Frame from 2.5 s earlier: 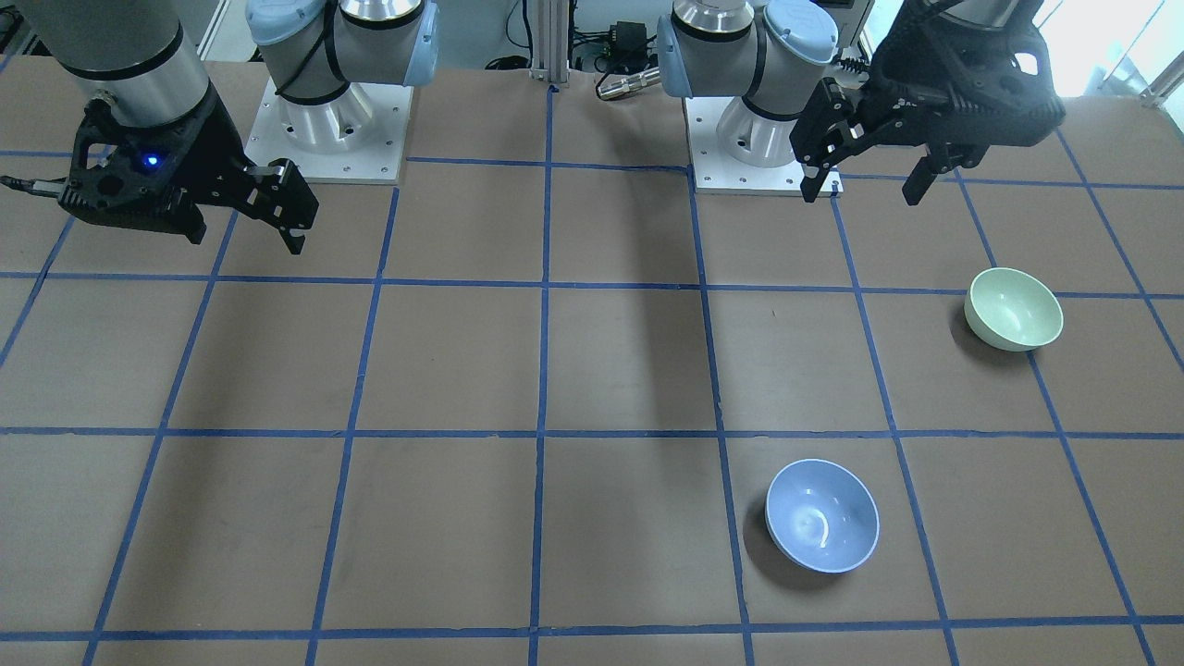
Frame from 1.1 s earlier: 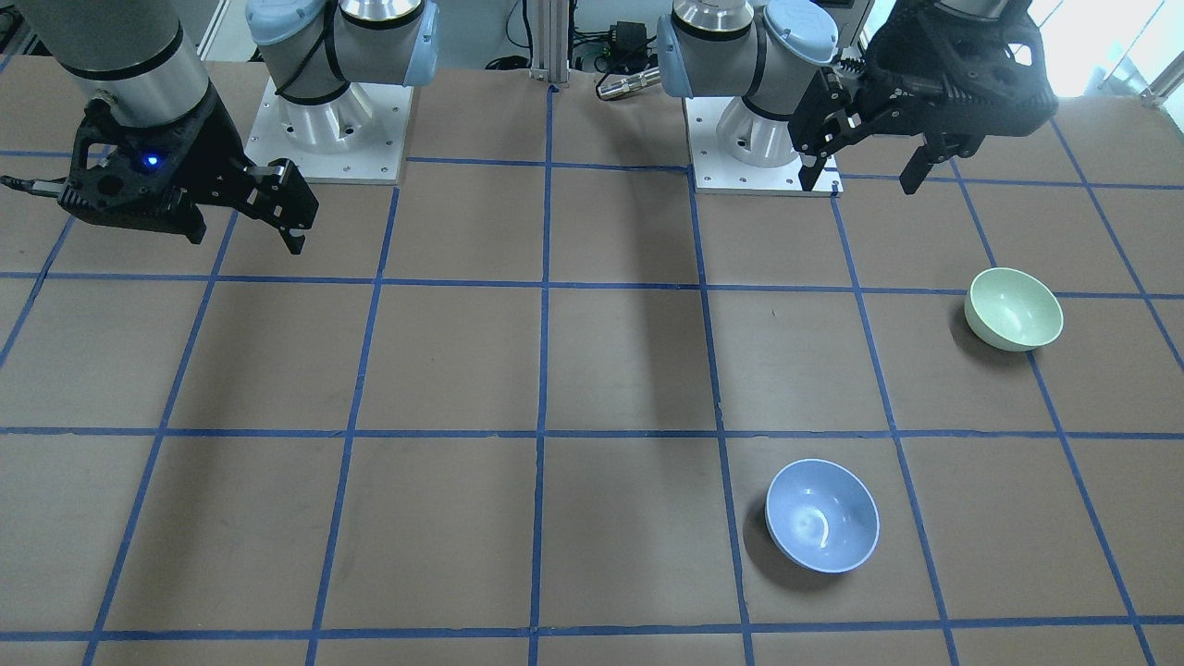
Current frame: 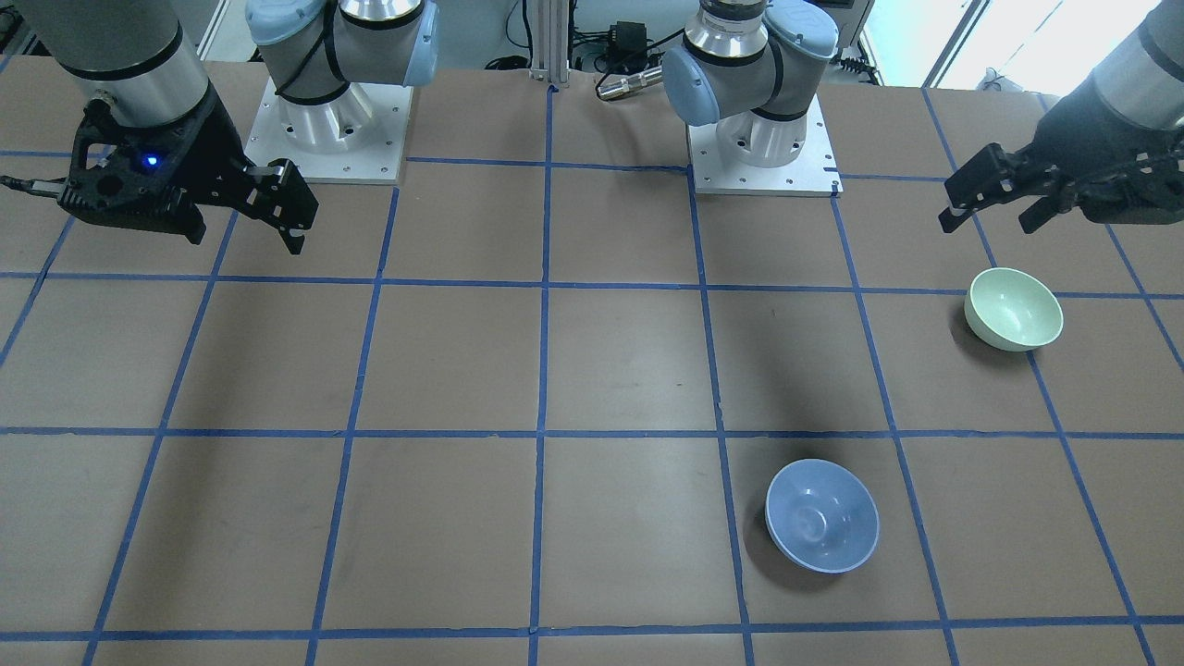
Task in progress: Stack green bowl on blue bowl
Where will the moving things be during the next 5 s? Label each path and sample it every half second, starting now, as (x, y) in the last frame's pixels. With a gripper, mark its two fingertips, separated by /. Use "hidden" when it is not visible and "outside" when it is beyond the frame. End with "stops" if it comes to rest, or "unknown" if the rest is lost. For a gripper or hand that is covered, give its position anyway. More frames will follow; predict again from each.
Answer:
robot's left gripper: (1017, 228)/(944, 227) (1079, 249)/(1017, 243) (1088, 275)/(1034, 270) (1088, 293)/(1038, 291) (1066, 300)/(1019, 298) (1057, 308)/(1009, 305) (1053, 313)/(1006, 310) (1048, 318)/(1003, 314) (1031, 321)/(1006, 318) stops

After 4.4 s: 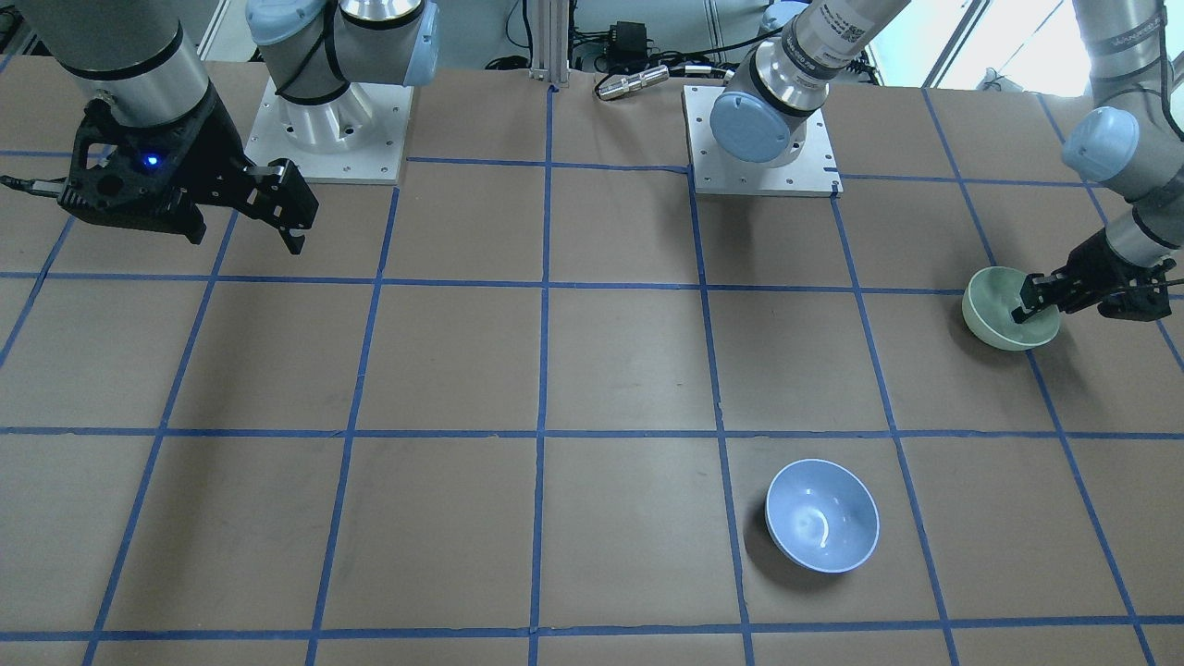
green bowl: (1012, 307) (1012, 307) (1011, 306) (1009, 305) (1007, 304) (1025, 299) (1033, 313) (1020, 345) (978, 383) (917, 424) (890, 454)
robot's left gripper: (1022, 321)/(1013, 320) (1023, 321)/(1014, 320) (1023, 320)/(1014, 319) (1022, 320)/(1014, 319) (1021, 319)/(1013, 318) (1034, 310)/(1029, 309) (1080, 309)/(1074, 309) (1066, 347)/(1060, 347) (978, 398)/(972, 398) (922, 428)/(917, 428) (896, 466)/(891, 466)

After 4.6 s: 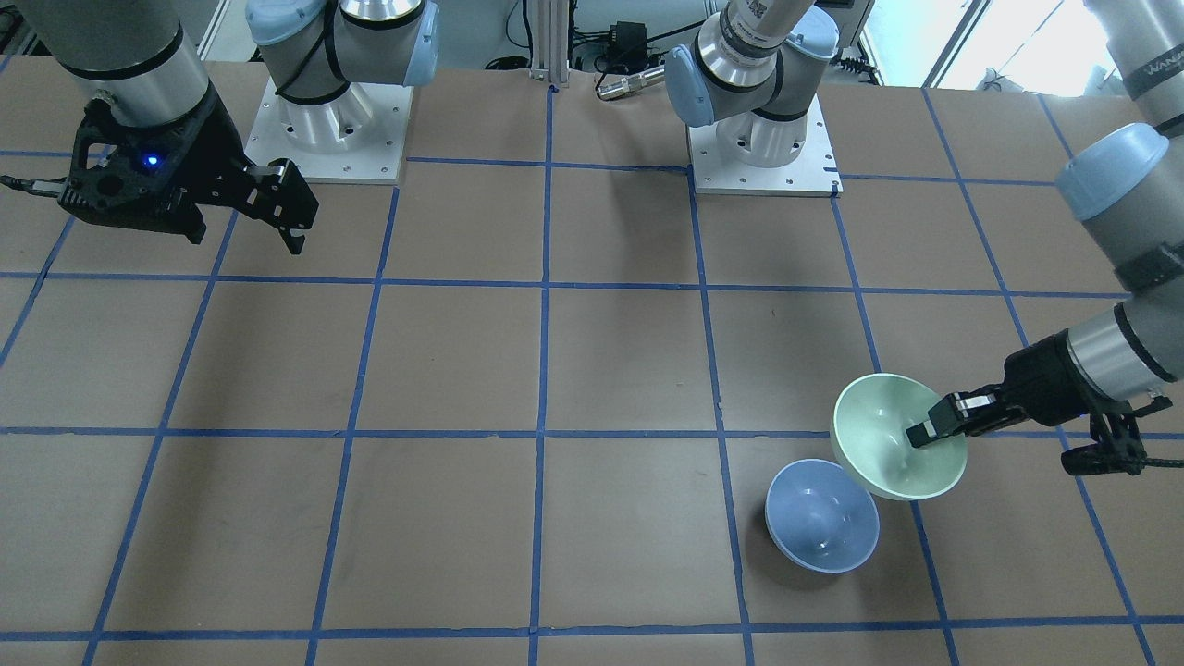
green bowl: (899, 437) (886, 461) (872, 485) (860, 504) (852, 508) (838, 512) (827, 514) stops
robot's left gripper: (915, 438)/(909, 438) (893, 478)/(887, 479) (880, 501)/(875, 501) (874, 504)/(869, 505) (867, 508)/(862, 508) (869, 506)/(856, 508) (899, 498)/(856, 504) (916, 460)/(855, 467) (920, 374)/(844, 378) (881, 272)/(796, 274) (868, 224)/(777, 224)

